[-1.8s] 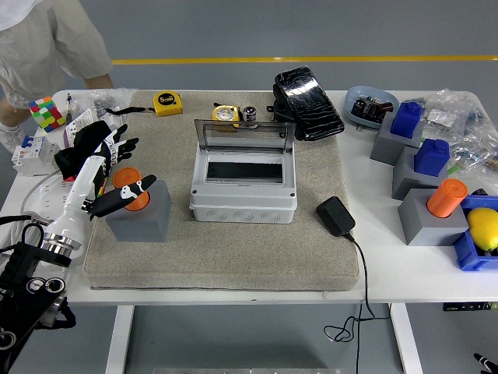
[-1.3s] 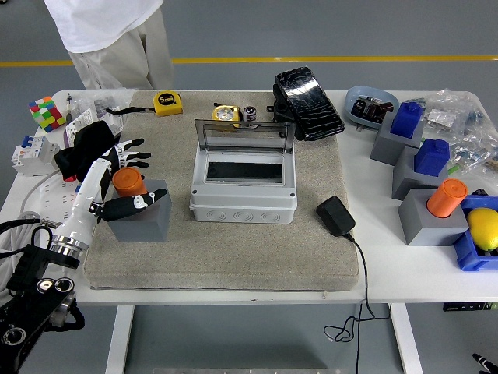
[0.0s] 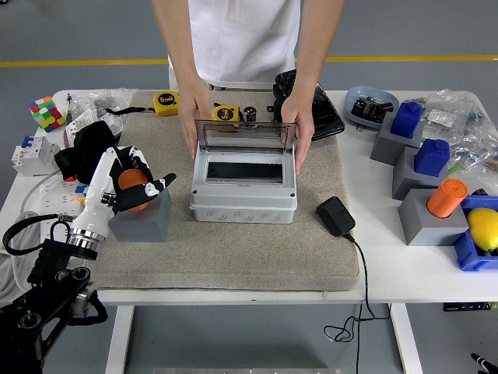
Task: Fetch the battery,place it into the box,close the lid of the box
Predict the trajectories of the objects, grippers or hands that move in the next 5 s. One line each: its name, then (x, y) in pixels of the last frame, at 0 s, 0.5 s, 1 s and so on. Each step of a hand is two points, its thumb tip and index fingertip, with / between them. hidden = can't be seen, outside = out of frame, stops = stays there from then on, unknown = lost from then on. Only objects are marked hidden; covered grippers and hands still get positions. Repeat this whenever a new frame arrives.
orange cylindrical battery: (135, 189) (134, 182) (157, 165) (201, 154) (236, 156) (245, 155) (244, 157) (246, 167) (249, 177) stops
left robot hand: (175, 175)/(148, 167) (176, 165)/(149, 158) (204, 159)/(180, 143) (249, 165)/(236, 142) (280, 174)/(274, 151) (286, 174)/(285, 149) (287, 173)/(287, 146) (294, 169)/(292, 135) (294, 144)/(284, 106) (275, 126)/(262, 90) (261, 146)/(244, 113)

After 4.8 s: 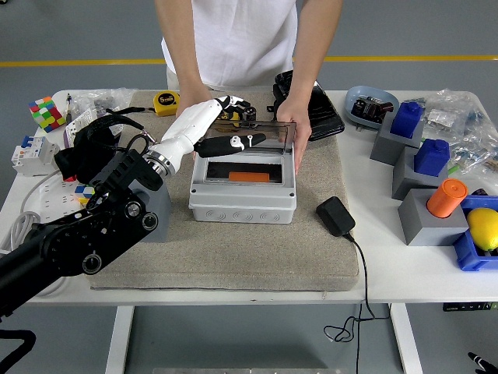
transparent box lid: (245, 136) (242, 146) (241, 161) (241, 167) stops
left robot hand: (265, 137)/(251, 106) (257, 159)/(238, 127) (249, 177)/(233, 152) (239, 160)/(226, 137) (191, 100)/(183, 81) (120, 51)/(115, 37) (75, 35)/(69, 22) (63, 30)/(56, 17) (63, 24)/(56, 12) (65, 28)/(58, 16) (75, 30)/(68, 19)
human hand on the left: (205, 129)/(194, 157) (206, 129)/(192, 154) (205, 134)/(190, 153) (193, 121)/(176, 137) outside outside outside outside outside outside outside
human hand on the right: (282, 139)/(296, 173) (281, 137)/(294, 171) (280, 140)/(293, 171) (279, 141)/(293, 170) (219, 90)/(230, 112) outside outside outside outside outside outside

